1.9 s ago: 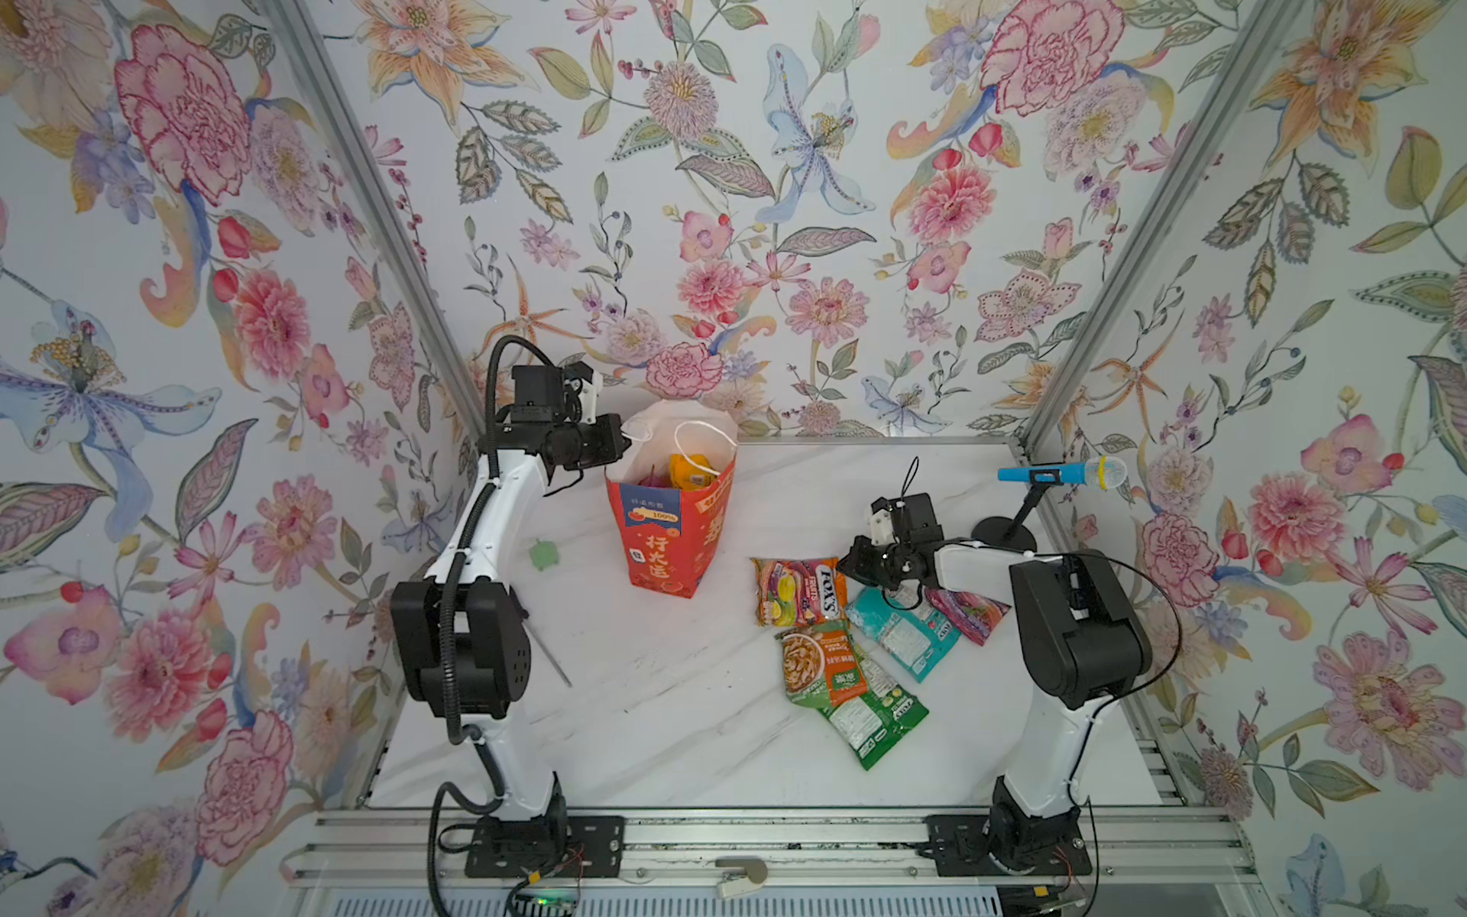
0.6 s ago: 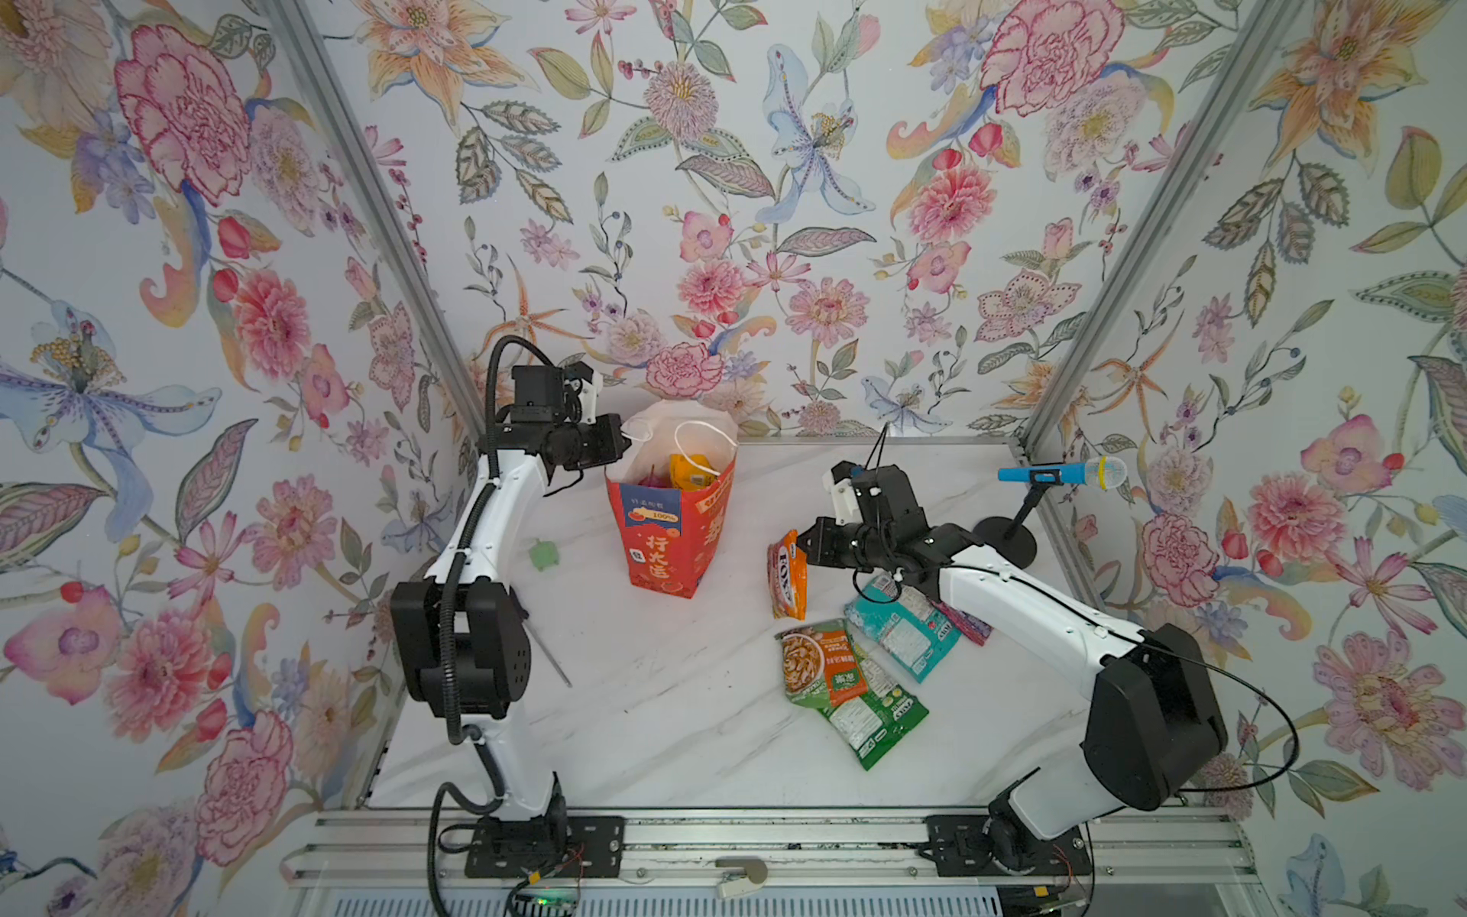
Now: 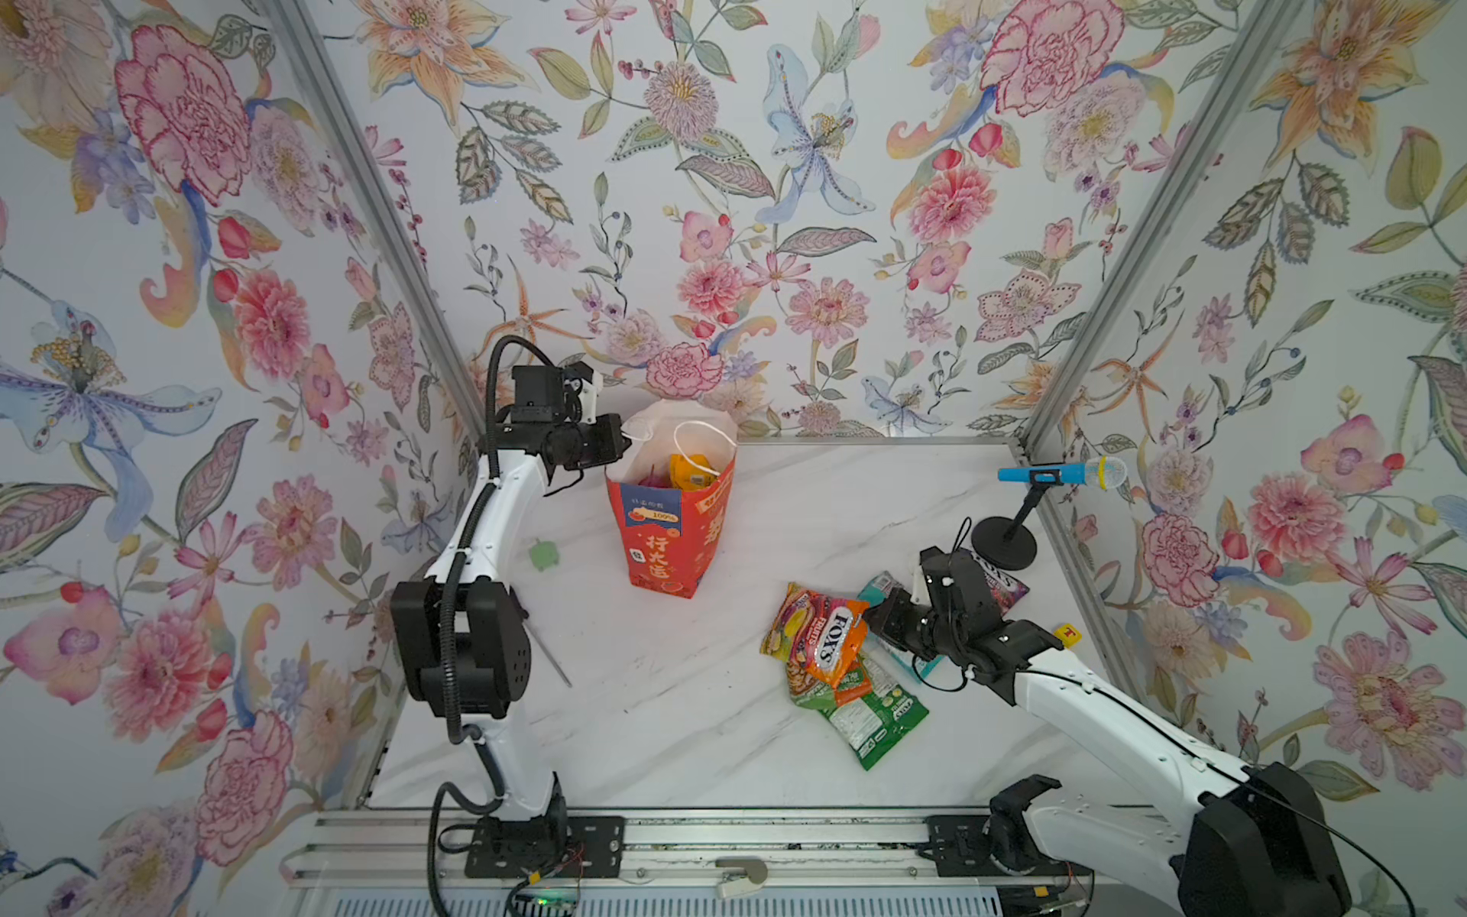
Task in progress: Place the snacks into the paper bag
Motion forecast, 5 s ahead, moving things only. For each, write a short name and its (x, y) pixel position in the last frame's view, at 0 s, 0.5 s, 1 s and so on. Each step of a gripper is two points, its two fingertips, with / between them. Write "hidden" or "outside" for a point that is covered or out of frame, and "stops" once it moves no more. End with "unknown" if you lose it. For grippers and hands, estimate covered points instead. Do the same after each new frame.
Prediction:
orange Fox's candy bag: (816, 630) (806, 623) (803, 621) (800, 608) (805, 598) (805, 502) (772, 410) (700, 385) (686, 438) (679, 427) (678, 470)
robot's right gripper: (864, 615)/(865, 615) (856, 621)/(880, 641) (842, 618)/(863, 638) (837, 601)/(840, 603) (845, 581)/(847, 581) (829, 485)/(830, 485) (775, 349)/(776, 350) (698, 328)/(699, 329) (691, 404)/(691, 404) (681, 363)/(682, 363) (678, 424)/(678, 424)

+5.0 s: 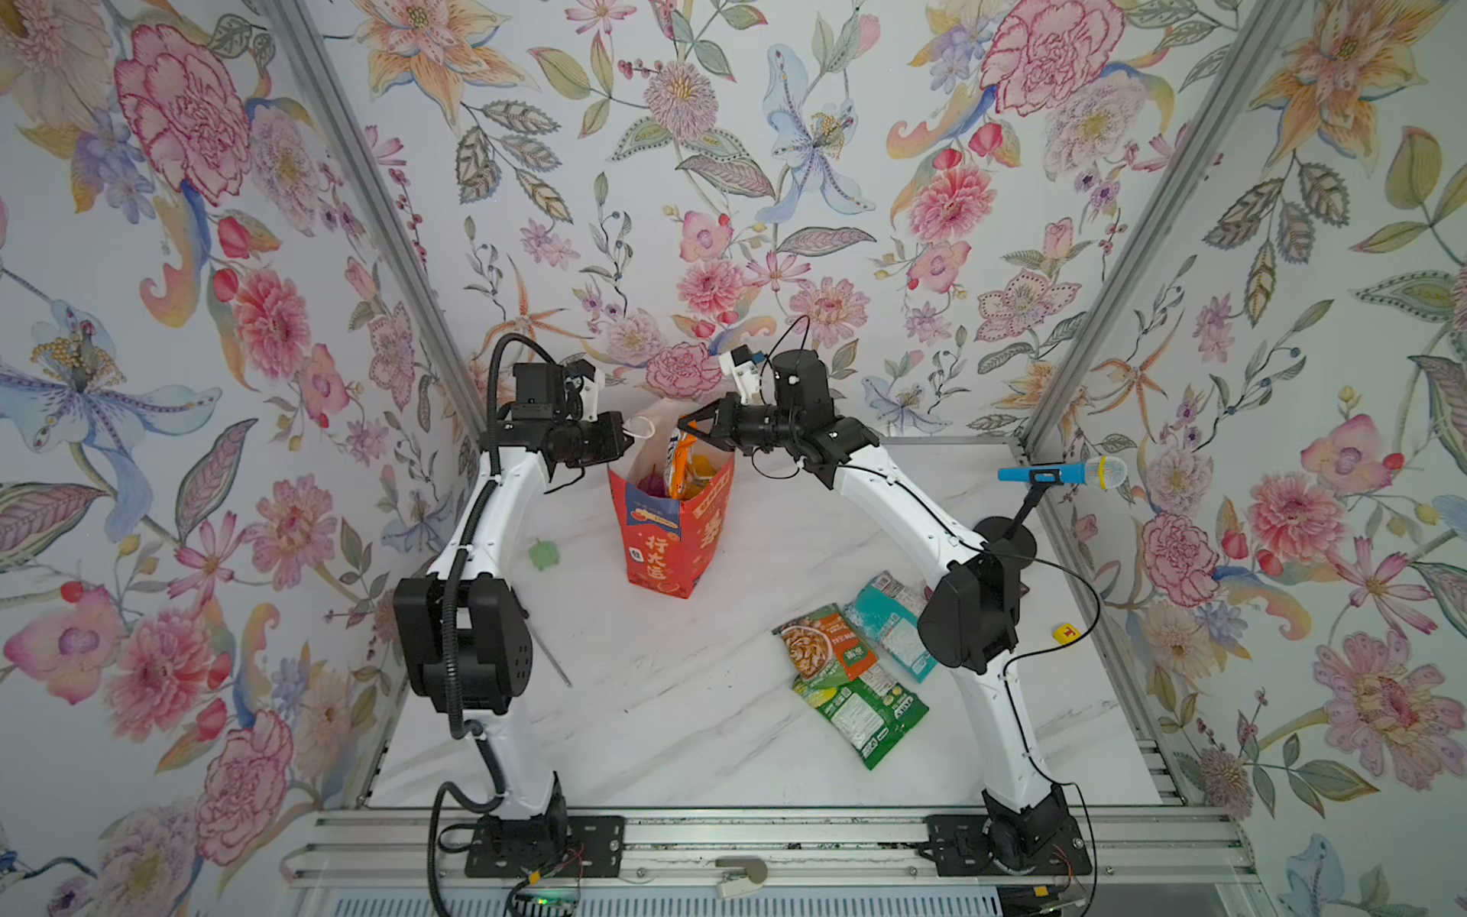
orange and green soup packet: (825, 651) (825, 651) (825, 651) (825, 651) (825, 651) (825, 651) (825, 651) (825, 651) (811, 633) (825, 605) (818, 532)
robot's right gripper: (678, 424)/(678, 424) (702, 424)/(707, 427) (713, 399)/(730, 405) (796, 517)/(820, 521) (847, 609)/(871, 621) (863, 643)/(882, 660) (861, 655)/(876, 674) (852, 649)/(865, 667) (853, 643)/(853, 644) (850, 595)/(850, 595) (829, 515)/(829, 516)

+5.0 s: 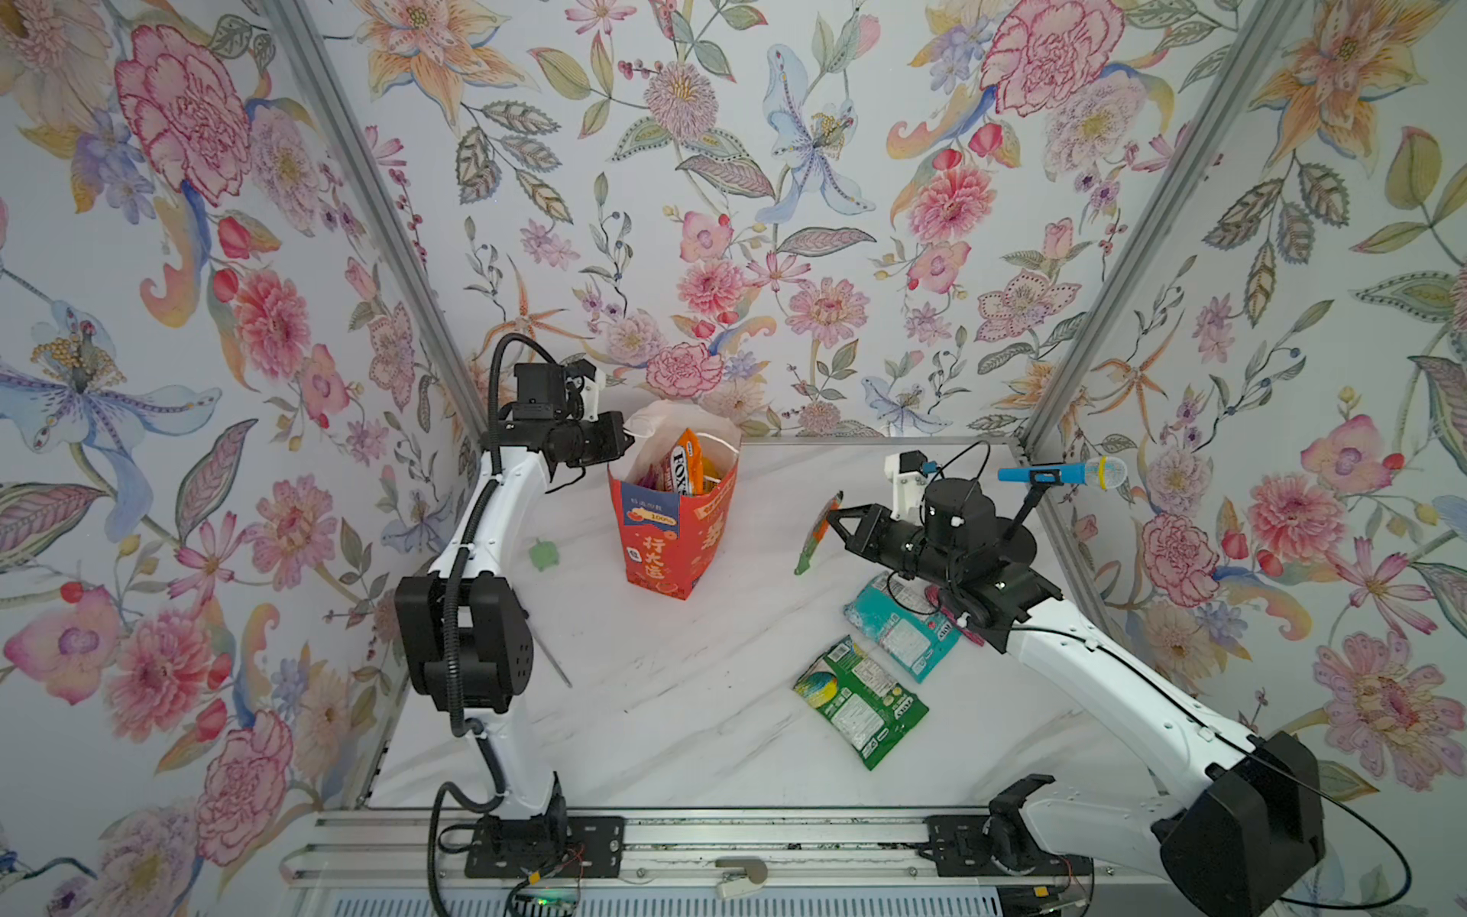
orange and green soup packet: (818, 532) (747, 471) (681, 421) (681, 461) (684, 473) (690, 486) hidden hidden hidden hidden hidden
robot's right gripper: (829, 515)/(829, 516) (783, 380)/(784, 380) (691, 388)/(691, 388) (686, 420)/(686, 420) (684, 421)/(684, 421) (712, 454)/(722, 460) (723, 417)/(738, 422) (833, 530)/(856, 539) (870, 650)/(897, 666) (889, 702)/(918, 725) (883, 701)/(907, 727)

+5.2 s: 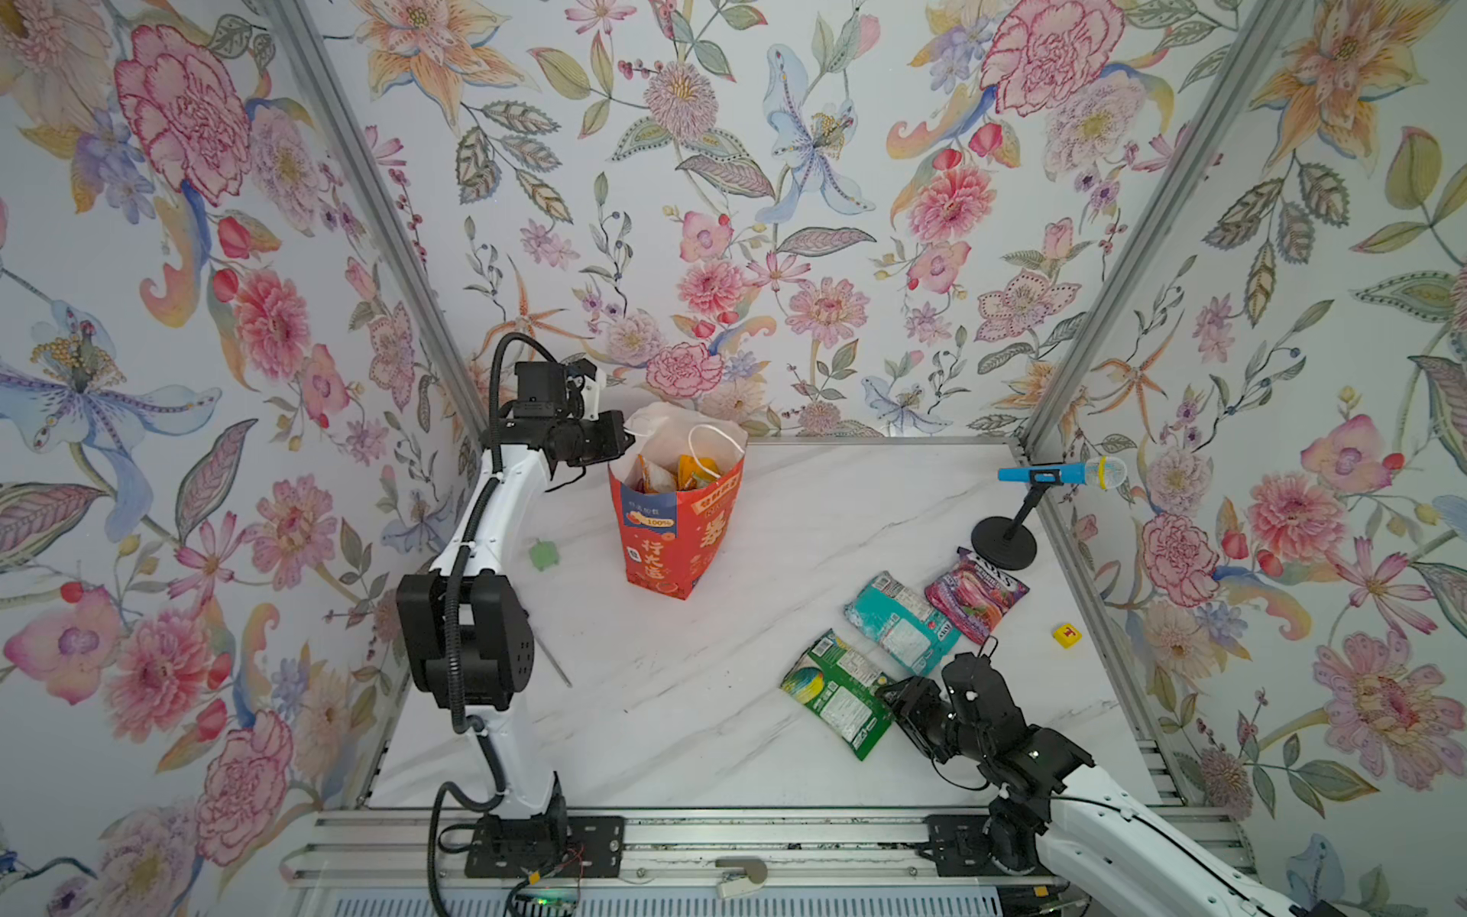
green snack packet: (844, 692) (833, 684) (830, 681) (810, 675) (781, 666) (766, 659) (784, 645) (841, 631) stops
robot's right gripper: (878, 695)/(896, 719) (893, 687)/(894, 688) (866, 674)/(890, 699) (843, 656)/(868, 680) (827, 665)/(829, 667) (811, 645)/(811, 645) (830, 614)/(831, 614) (850, 552)/(851, 552) (836, 544)/(852, 551) (870, 626)/(899, 643) (876, 665)/(904, 688)

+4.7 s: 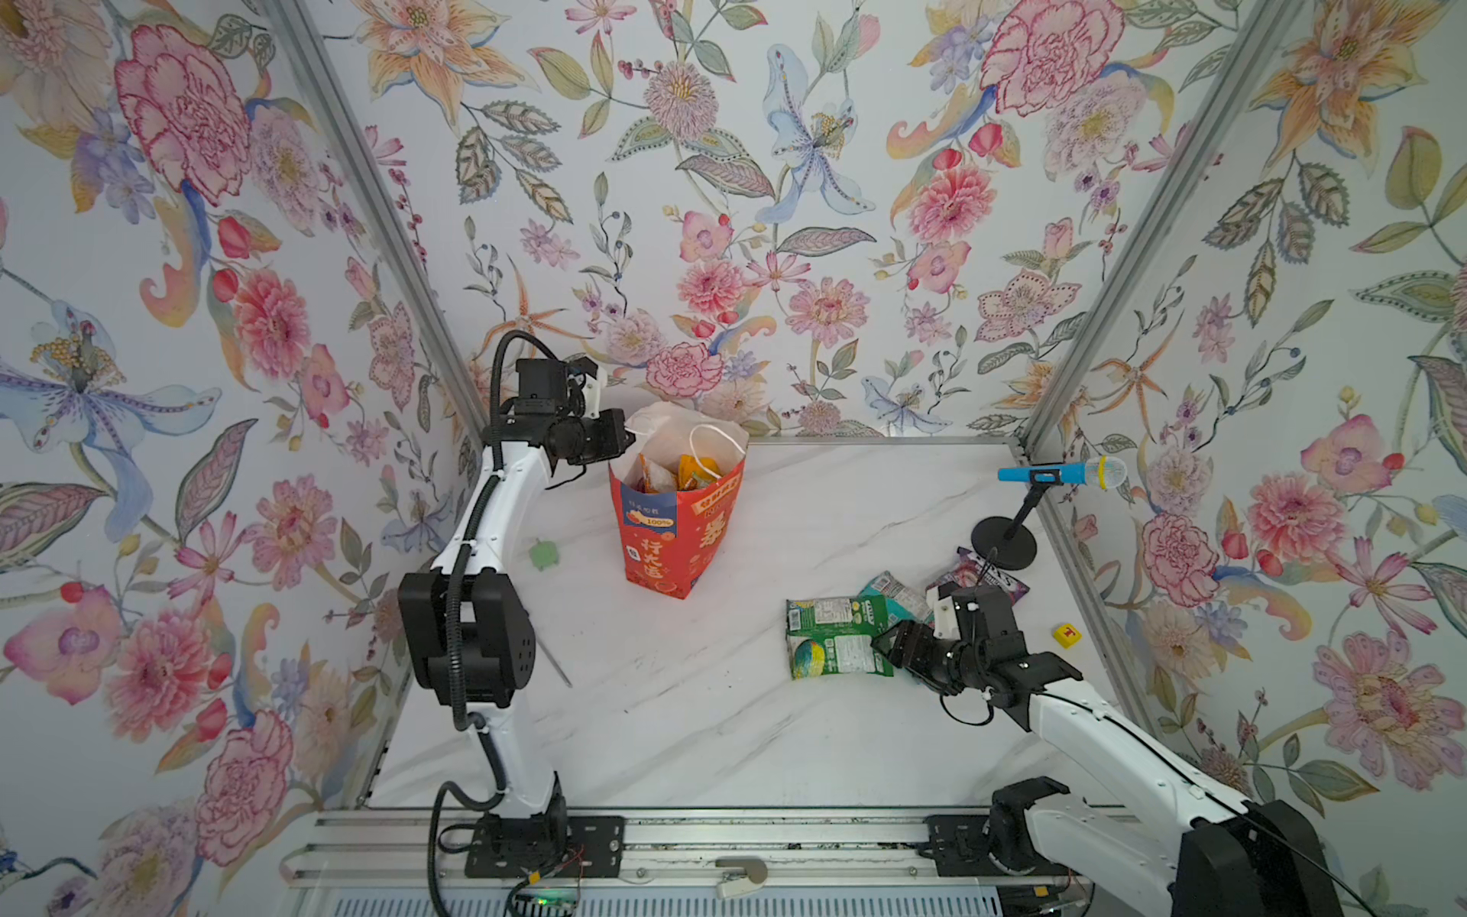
green snack packet: (839, 637) (839, 637) (839, 637) (846, 611) (853, 585) (823, 489) (746, 402) (695, 424) (683, 457) (686, 470) (689, 470)
robot's right gripper: (873, 643)/(902, 662) (877, 659)/(901, 683) (873, 649)/(890, 672) (862, 647)/(870, 659) (852, 606)/(853, 607) (836, 483)/(837, 483) (741, 400)/(742, 399) (680, 424)/(682, 424) (661, 443)/(662, 443) (682, 452)/(699, 456) (687, 411)/(710, 411)

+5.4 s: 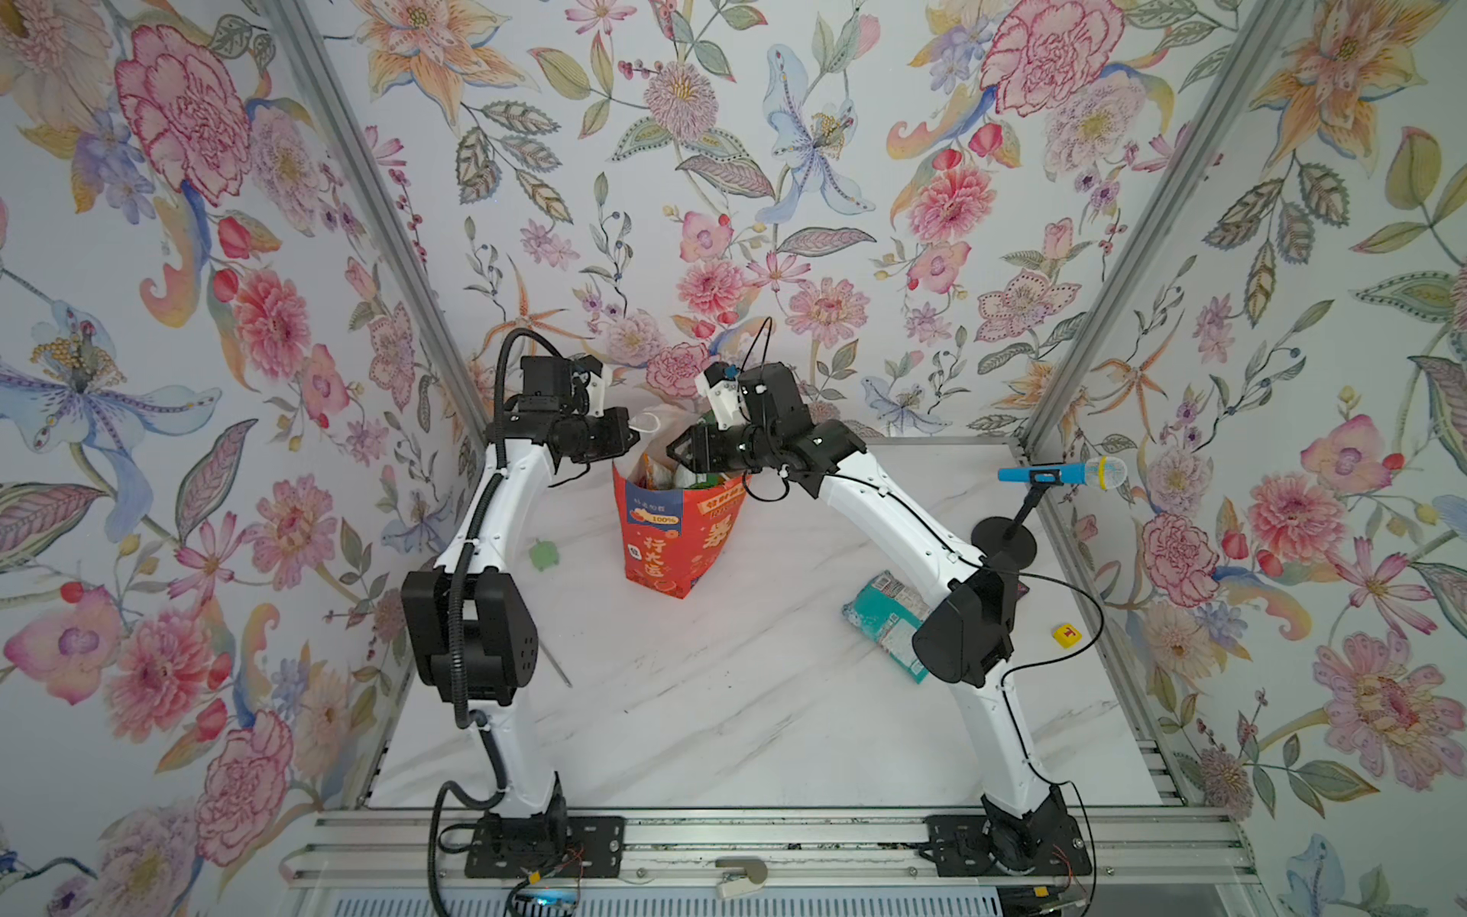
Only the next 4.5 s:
green snack packet: (685, 477) (702, 474) (713, 465) (712, 465) (709, 465) (684, 465) (665, 464) stops
robot's right gripper: (668, 449)/(689, 448) (694, 442)/(718, 441) (832, 491)/(860, 496) (804, 485)/(831, 489) (714, 452)/(738, 454) (684, 449)/(707, 450) (647, 446)/(668, 449) (727, 420)/(752, 422) (892, 596)/(918, 612) (929, 671)/(953, 699)

